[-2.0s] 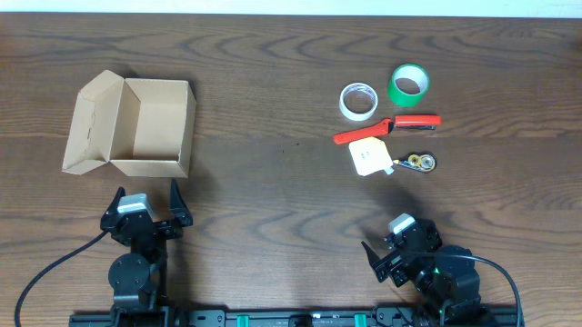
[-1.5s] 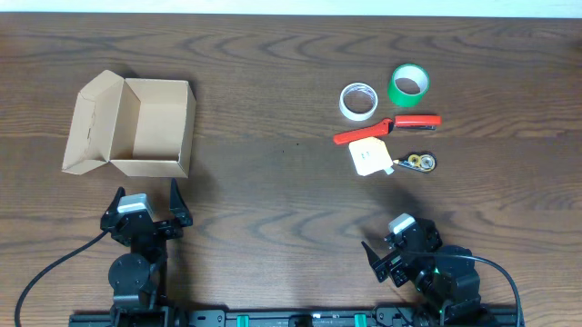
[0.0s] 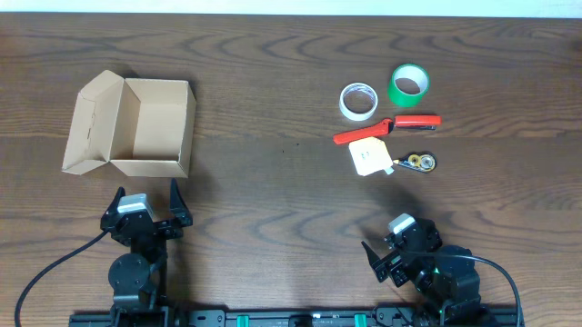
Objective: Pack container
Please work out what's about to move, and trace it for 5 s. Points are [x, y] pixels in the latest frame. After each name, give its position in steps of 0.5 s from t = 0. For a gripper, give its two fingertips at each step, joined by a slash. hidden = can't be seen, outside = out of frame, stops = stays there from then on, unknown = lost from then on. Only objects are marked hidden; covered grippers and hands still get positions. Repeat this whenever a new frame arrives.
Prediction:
open cardboard box: [132, 124] [132, 124] [132, 124] [132, 124] [132, 124] [135, 127] [163, 130] [222, 131] [282, 132] stops
robot's left gripper: [124, 189]/[172, 181] [147, 189]/[191, 186] [134, 143]/[183, 137] [153, 100]/[198, 96] [159, 113]/[202, 110] [184, 127]/[191, 127] [241, 134]/[241, 135] [286, 169]/[286, 169] [287, 164]/[286, 181] [285, 148]/[293, 190] [248, 142]/[278, 183]

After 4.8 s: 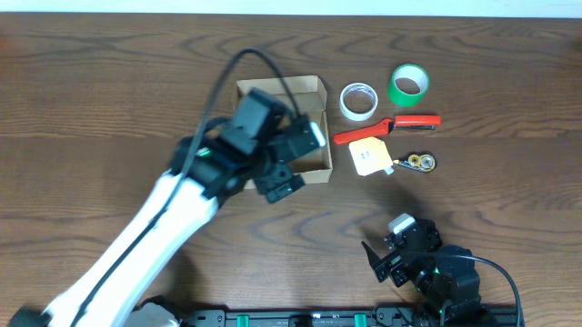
robot's left gripper: [276, 135]/[298, 177] [218, 164]/[252, 196] [220, 169]/[253, 201] [211, 161]/[246, 194] [202, 159]/[239, 191] stops
robot's right gripper: [365, 243]/[402, 217] [365, 243]/[402, 217] [365, 243]/[402, 217] [365, 243]/[402, 217] [356, 233]/[393, 203] [349, 226]/[382, 200] [359, 163]/[398, 149] [388, 81]/[430, 75] [375, 66]/[412, 62] [374, 51]/[412, 44] [374, 82]/[402, 80]

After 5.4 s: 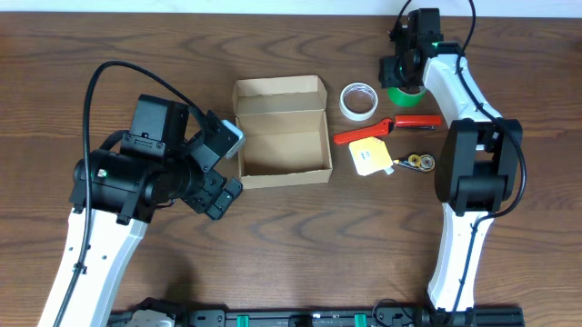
open cardboard box: [283, 133] [283, 133] [283, 133] [283, 133] [283, 133] [283, 133] [282, 133] [273, 134] stops
green tape roll: [408, 85] [408, 83] [402, 65] [368, 75] [318, 108] [272, 138] [262, 144] [254, 150] [249, 153] stops
robot's right gripper: [382, 76]/[402, 75] [392, 78]/[397, 78] [395, 69]/[395, 69] [321, 56]/[321, 56] [261, 121]/[261, 121] [256, 135]/[256, 135] [245, 143]/[245, 143] [238, 144]/[250, 140] [232, 142]/[249, 136] [255, 141]/[272, 136] [332, 80]/[355, 74]

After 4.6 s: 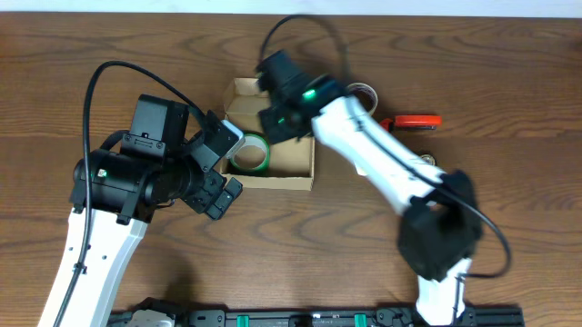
white tape roll: [358, 102] [358, 102] [358, 102] [358, 102] [361, 99] [346, 101] [299, 125] [252, 149] [252, 151] stops
robot's right gripper: [268, 131]/[285, 126] [341, 81]/[363, 75] [340, 102]/[359, 94] [340, 114]/[355, 108] [348, 113]/[348, 113] [348, 65]/[348, 65] [267, 111]/[267, 111] [240, 156]/[240, 156] [239, 164]/[239, 164] [231, 171]/[245, 157] [237, 164]/[254, 149]

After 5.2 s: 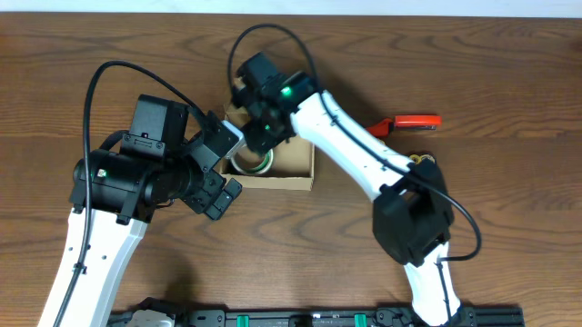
robot's left gripper: [201, 159]/[238, 191] [201, 159]/[238, 191] [201, 159]/[238, 191] [202, 151]/[239, 184] [156, 128]/[205, 162] stops
robot's right gripper: [251, 147]/[270, 133] [275, 120]/[299, 104] [322, 128]/[352, 108] [339, 159]/[380, 127] [379, 172]/[424, 149] [381, 166]/[428, 144] [401, 132]/[447, 124] [388, 119]/[429, 120] [393, 95]/[430, 114] [403, 86]/[433, 119] [399, 99]/[424, 131]

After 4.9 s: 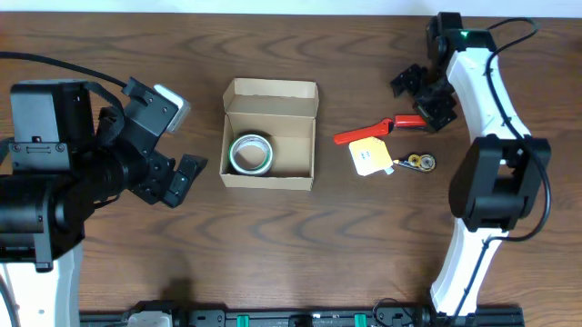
small red stapler: [417, 122] [417, 122] [417, 121] [416, 120] [415, 118] [415, 116] [383, 127] [341, 141] [300, 154] stops
robot's right gripper: [400, 97]/[425, 130] [396, 102]/[418, 131] [399, 106]/[417, 130] [399, 106]/[417, 130] [400, 115]/[414, 132] [406, 122]/[410, 127] [387, 87]/[393, 90] [297, 134]/[304, 134] [298, 159]/[304, 159] stops

